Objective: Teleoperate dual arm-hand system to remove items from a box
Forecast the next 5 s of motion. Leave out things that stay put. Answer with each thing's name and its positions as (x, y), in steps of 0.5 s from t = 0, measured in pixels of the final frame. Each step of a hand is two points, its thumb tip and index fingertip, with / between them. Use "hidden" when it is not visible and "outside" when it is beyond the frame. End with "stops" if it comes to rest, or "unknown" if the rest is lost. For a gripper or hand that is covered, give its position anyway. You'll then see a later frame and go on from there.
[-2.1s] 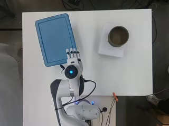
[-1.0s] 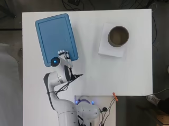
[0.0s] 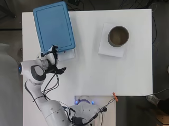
blue plastic lid: (54, 28) (54, 28) (54, 27) (53, 24) (52, 19) (68, 17) (75, 16) stops
red snack packet: (63, 47) (63, 47) (63, 47) hidden (63, 47) (63, 47) (65, 52) (67, 55) (68, 55) (65, 53) hidden
five-fingered robot hand: (45, 55)/(51, 47) (48, 54)/(51, 48) (54, 54)/(57, 47) (54, 49)/(58, 41) (56, 46)/(60, 41) (55, 43)/(54, 34) (57, 49)/(54, 41) (52, 48)/(54, 43) (56, 49)/(59, 45) (60, 52)/(62, 48) (75, 47)/(78, 42)

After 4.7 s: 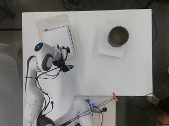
red snack packet: (64, 52) hidden hidden hidden hidden hidden (87, 48) hidden hidden hidden (62, 37)
five-fingered robot hand: (60, 52)/(61, 48) (86, 44)/(90, 38) (99, 39)/(102, 32) (93, 41)/(96, 34) (89, 44)/(93, 37) (86, 43)/(90, 36) (86, 44)/(90, 37) (86, 45)/(91, 38) (91, 44)/(94, 36) (99, 42)/(101, 34) (107, 40)/(107, 31)

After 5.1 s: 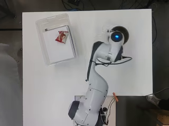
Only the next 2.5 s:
red snack packet: (62, 37) (62, 37) (62, 37) hidden hidden (106, 36)
five-fingered robot hand: (109, 40)/(108, 30) (87, 39)/(87, 30) (66, 38)/(66, 29) (58, 37)/(59, 28) (60, 35)/(63, 26) (104, 33)/(105, 23)

